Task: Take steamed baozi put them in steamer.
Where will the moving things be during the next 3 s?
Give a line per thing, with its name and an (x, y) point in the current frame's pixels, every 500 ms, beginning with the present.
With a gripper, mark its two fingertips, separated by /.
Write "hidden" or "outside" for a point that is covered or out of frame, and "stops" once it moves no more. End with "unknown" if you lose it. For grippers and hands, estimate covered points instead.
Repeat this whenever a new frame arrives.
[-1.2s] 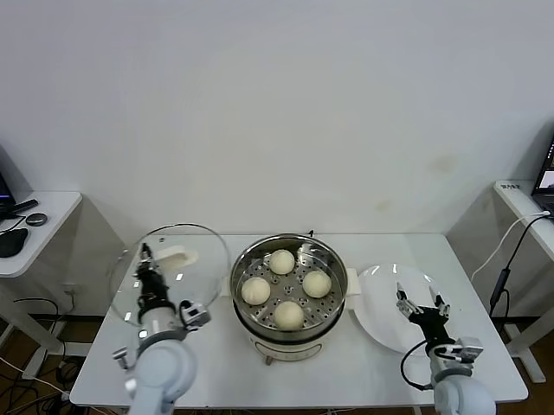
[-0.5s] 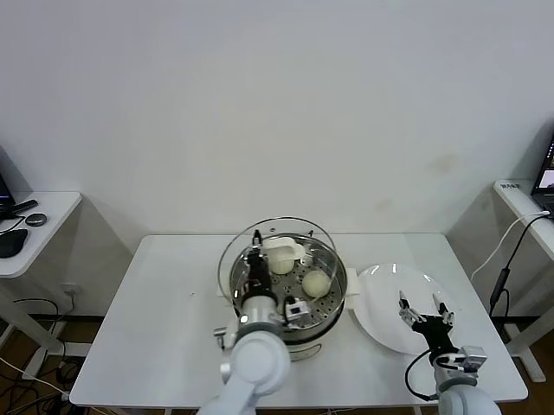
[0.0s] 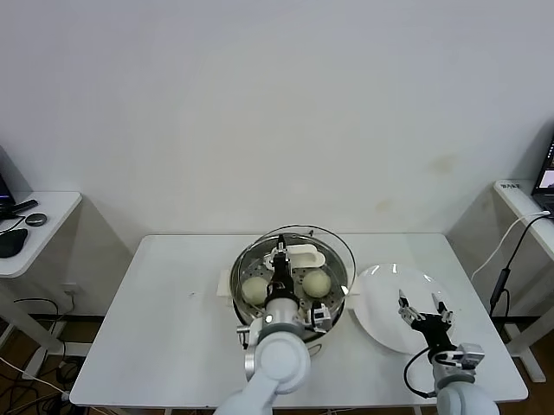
glass lid with white handle: (297, 274) (294, 279) (292, 280) stops
robot's left gripper: (282, 235)/(283, 239) (283, 242)/(283, 245) (279, 245)/(279, 248) (279, 248)/(279, 251) (286, 249)/(289, 265) (266, 249)/(278, 277) (193, 258)/(225, 281)
robot's right gripper: (437, 293)/(406, 288) (433, 294)/(403, 289) (432, 294)/(402, 289) (430, 293)/(400, 289) (429, 293)/(399, 288) (429, 298)/(398, 295) (418, 314)/(385, 314)

